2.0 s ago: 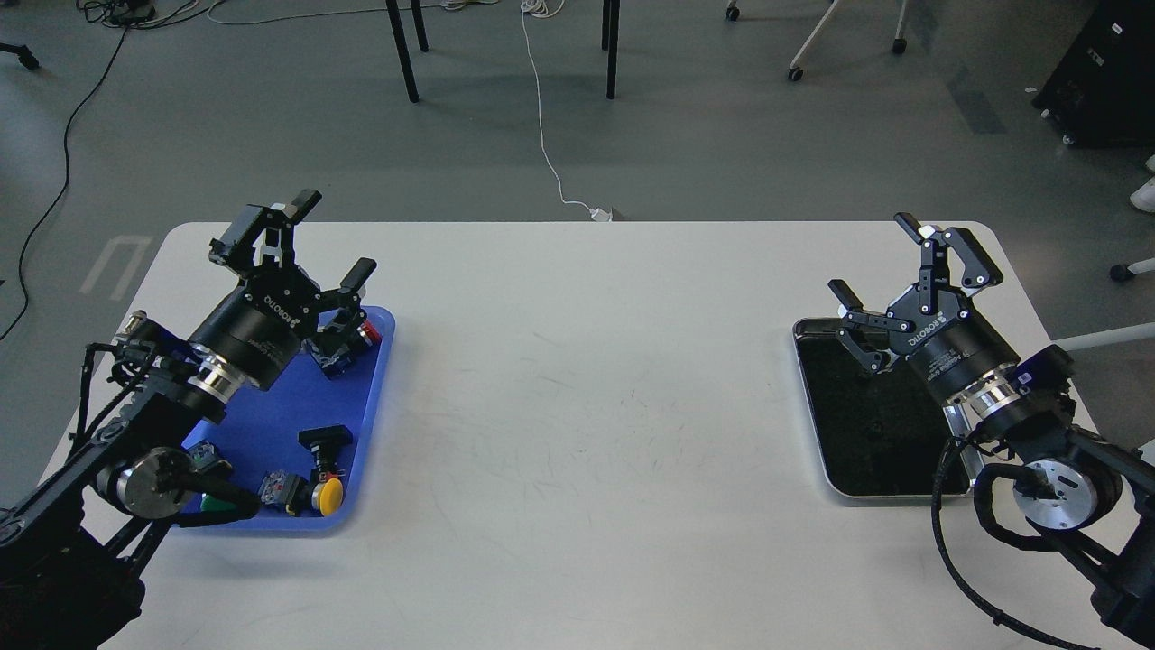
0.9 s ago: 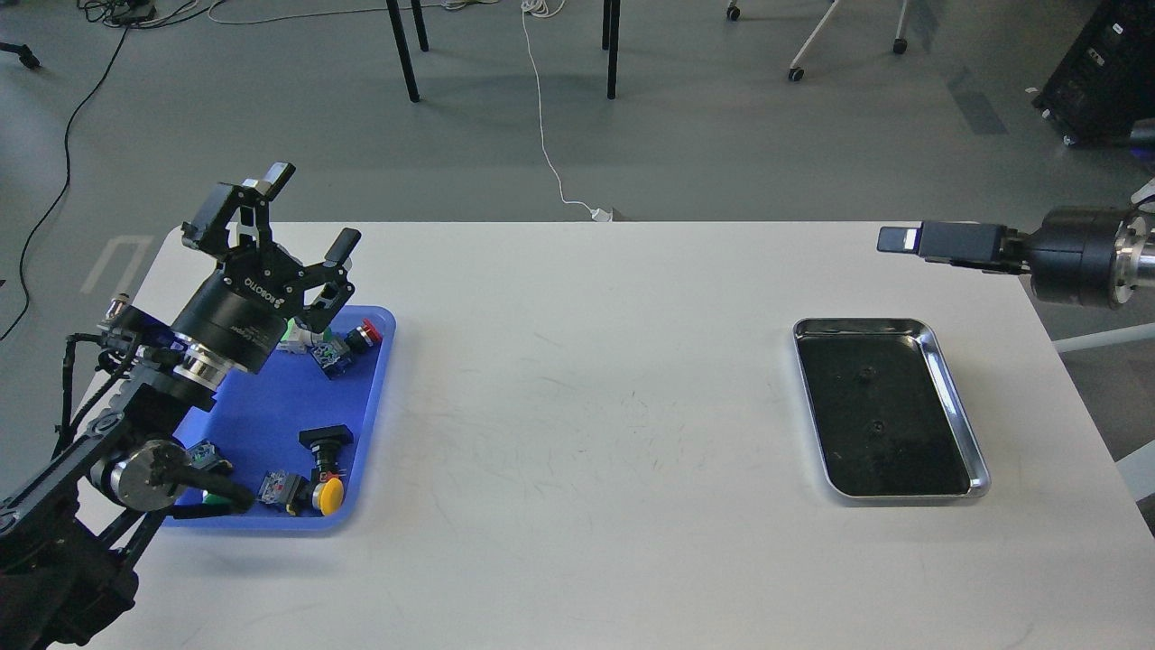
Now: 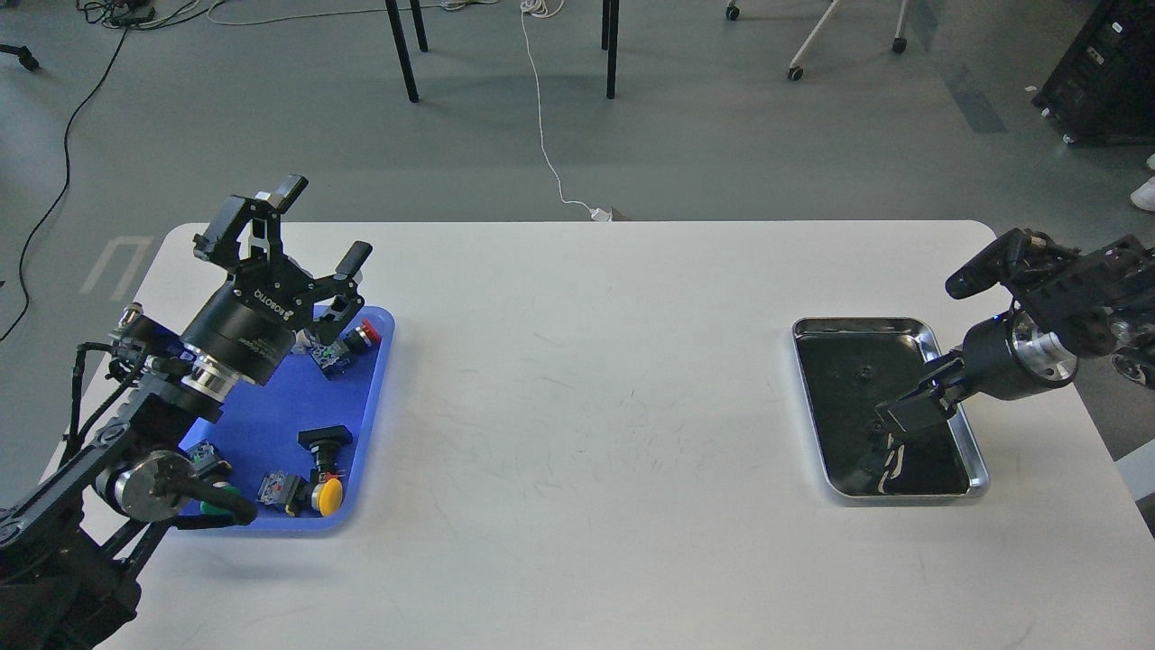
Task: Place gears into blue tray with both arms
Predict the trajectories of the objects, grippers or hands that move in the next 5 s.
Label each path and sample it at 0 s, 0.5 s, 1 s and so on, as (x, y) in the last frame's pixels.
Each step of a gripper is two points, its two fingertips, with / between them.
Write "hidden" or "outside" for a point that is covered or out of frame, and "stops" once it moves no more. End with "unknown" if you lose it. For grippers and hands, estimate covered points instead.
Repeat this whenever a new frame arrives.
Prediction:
small black gear: (877, 428) (877, 428) (877, 428) (877, 428) (877, 428) (874, 428) (840, 392) (713, 358) (610, 411) (604, 432) (608, 437)
robot's left gripper: (287, 176)/(352, 235) (285, 175)/(351, 234) (284, 174)/(351, 233) (281, 172)/(348, 231) (279, 171)/(347, 230) (276, 170)/(344, 230) (272, 168)/(340, 228) (266, 166)/(335, 227) (248, 172)/(317, 232) (242, 179)/(311, 239) (240, 186)/(309, 246)
robot's right gripper: (880, 409)/(925, 372) (873, 422)/(909, 392) (873, 438)/(904, 412) (868, 437)/(895, 414) (866, 437)/(888, 419) (866, 433)/(874, 426) (849, 382)/(857, 375) (690, 349)/(697, 341) (589, 410)/(594, 400) (605, 439)/(611, 427) (598, 450)/(618, 419)

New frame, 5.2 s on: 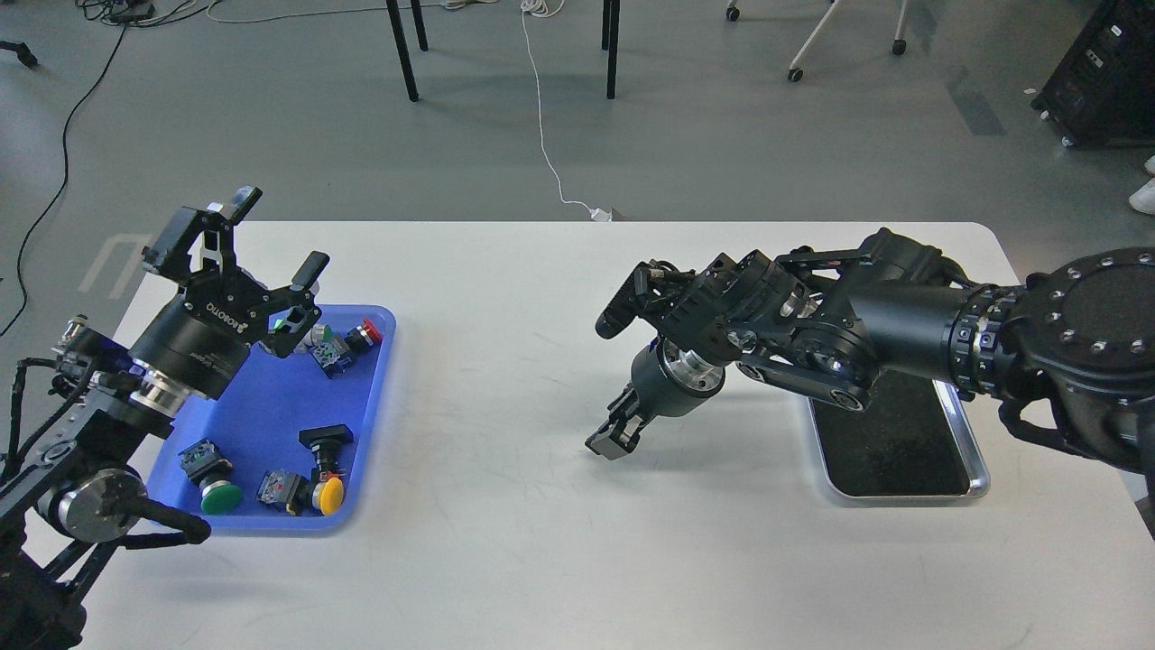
small black gear: (608, 437) (608, 437) (608, 437) (608, 437) (608, 437) (608, 437) (608, 437) (608, 437) (607, 429) (532, 377) (334, 327)
robot's left gripper: (239, 186)/(308, 246) (233, 176)/(298, 238) (364, 171)/(390, 224) (606, 373)/(568, 330) (628, 449)/(603, 388) (624, 444)/(603, 398) (612, 447)/(595, 410) (622, 447)/(605, 411) (615, 430)/(612, 422) (557, 355)/(553, 347) (307, 324)/(299, 316)
robot's right gripper: (594, 448)/(620, 410) (584, 276)/(634, 277) (824, 99)/(789, 174) (913, 184)/(858, 247) (957, 209)/(895, 269) (964, 207)/(901, 268) (960, 210)/(898, 271) (958, 218)/(897, 279) (956, 221)/(895, 281) (957, 220)/(895, 281) (941, 224)/(882, 285)

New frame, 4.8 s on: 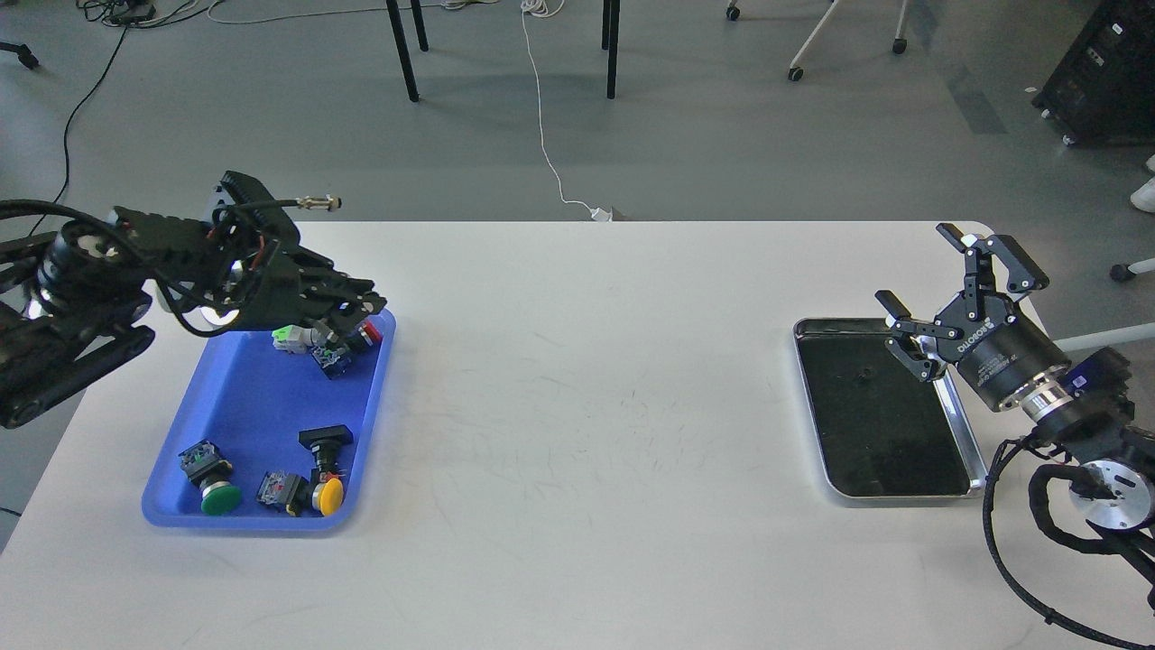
small black gear: (374, 300) (246, 386) (238, 404) (238, 404) (238, 404) hidden hidden hidden hidden hidden hidden
robot's left gripper: (370, 293)/(362, 285) (254, 376)/(244, 368) (254, 400)/(210, 365) (331, 256)/(283, 244) (365, 130)/(397, 193) (333, 164)/(388, 224) (341, 170)/(396, 230) (356, 176)/(409, 237) (352, 172)/(406, 234) (355, 171)/(409, 233) (341, 164)/(395, 227)
robot's right gripper: (943, 223)/(884, 284) (939, 224)/(880, 285) (940, 224)/(880, 285) (941, 222)/(881, 283) (946, 220)/(887, 282) (960, 205)/(902, 269) (964, 171)/(935, 240) (893, 202)/(913, 249) (883, 225)/(934, 238) (903, 289)/(966, 264) (866, 344)/(919, 317)

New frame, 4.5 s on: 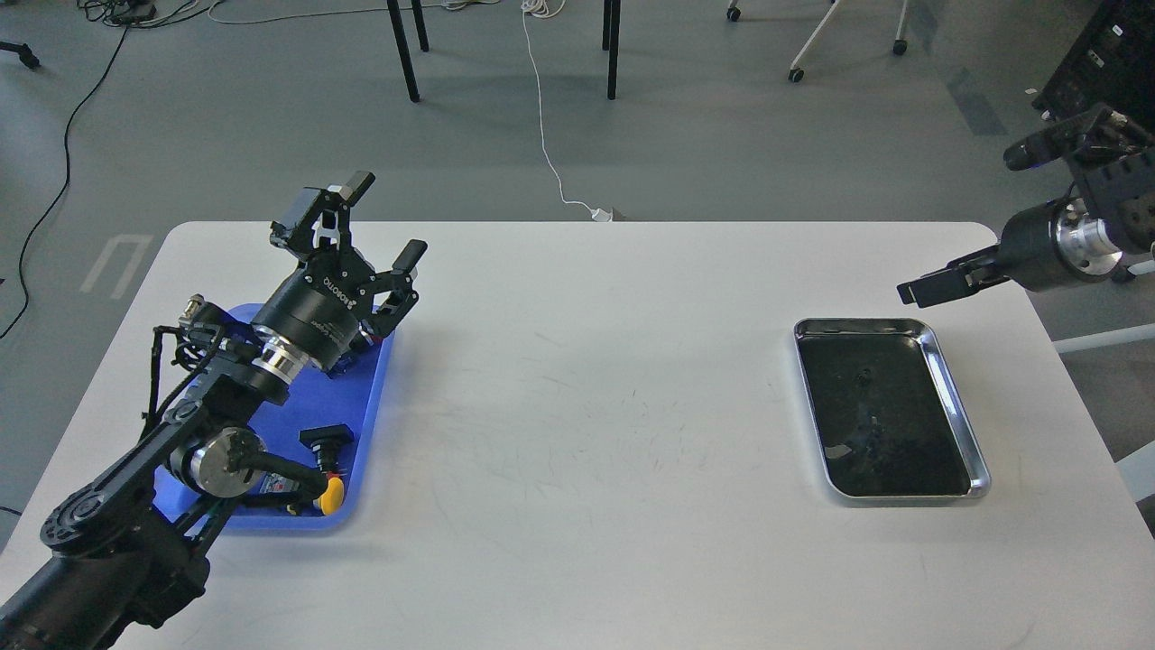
small black gear: (866, 374) hidden hidden hidden (866, 374) (866, 374) (866, 372) (865, 367) (866, 338) (716, 337) (638, 389)
robot's left gripper: (355, 171)/(409, 233) (341, 164)/(395, 226) (340, 175)/(394, 237) (338, 181)/(392, 243) (338, 185)/(391, 246) (338, 186)/(392, 247) (338, 187)/(391, 248) (339, 187)/(392, 248) (340, 187)/(393, 248) (320, 181)/(374, 243) (280, 178)/(339, 240)
robot's right gripper: (903, 290)/(966, 265) (865, 345)/(918, 317) (844, 371)/(888, 344) (853, 380)/(890, 356) (854, 384)/(885, 364) (862, 386)/(882, 373) (865, 381)/(878, 373) (866, 373)/(878, 366) (862, 342)/(874, 335) (715, 342)/(725, 332) (641, 397)/(650, 385)

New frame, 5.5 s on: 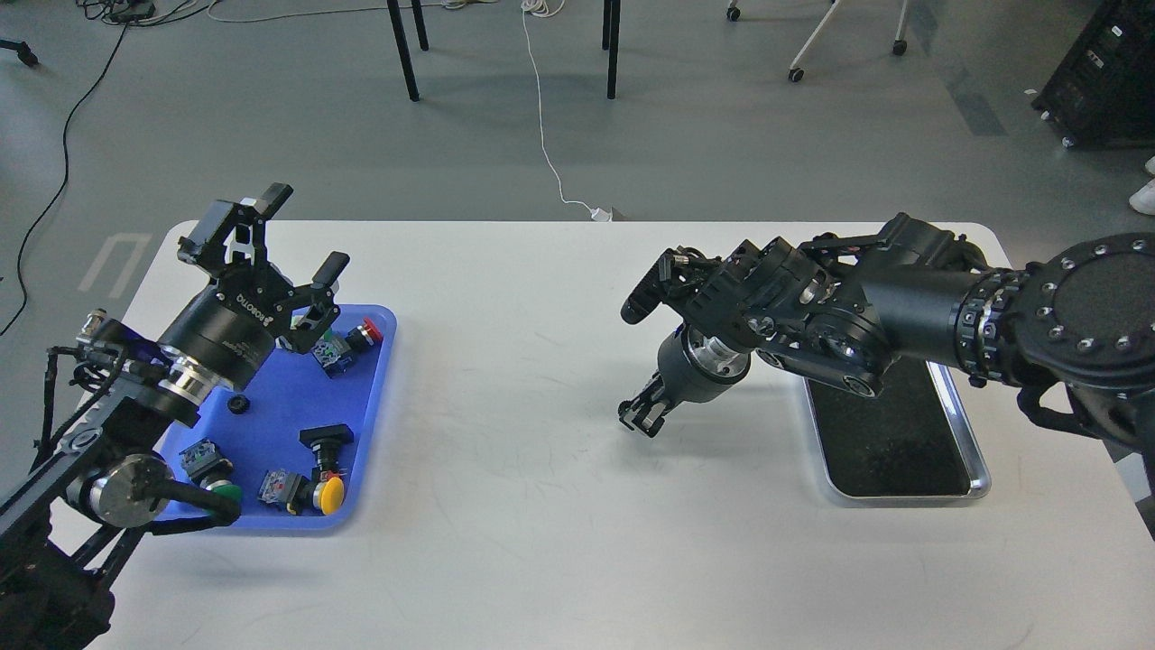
small black gear: (628, 412) (606, 424) (606, 424) (606, 424) (606, 424) (606, 424) (606, 424) (606, 424) (592, 385) (573, 330) (310, 360)
robot's left gripper: (271, 184)/(329, 246) (269, 189)/(328, 250) (271, 193)/(329, 254) (289, 142)/(344, 206) (589, 327)/(555, 314) (624, 415)/(598, 357) (621, 432)/(598, 387) (632, 437)/(613, 401) (619, 415)/(616, 408) (575, 320)/(572, 312) (323, 350)/(317, 344)
robot's right gripper: (628, 421)/(637, 409) (606, 434)/(621, 410) (574, 415)/(612, 368) (582, 201)/(613, 245) (871, 145)/(820, 211) (950, 209)/(887, 267) (958, 213)/(895, 271) (958, 217)/(895, 274) (955, 217)/(893, 274) (953, 213)/(890, 271) (941, 218)/(880, 276)

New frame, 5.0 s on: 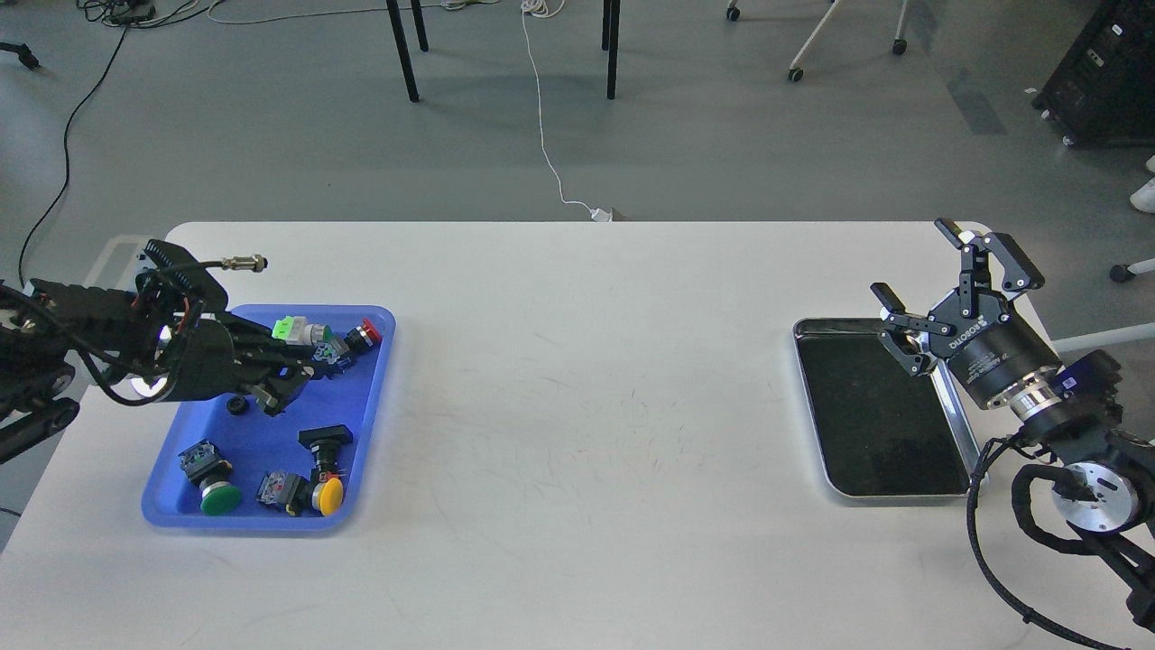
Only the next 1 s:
small black gear: (303, 361) (296, 386) (297, 397)
robot's left gripper: (321, 353)/(315, 347) (310, 381)/(299, 371) (314, 385)/(269, 346)

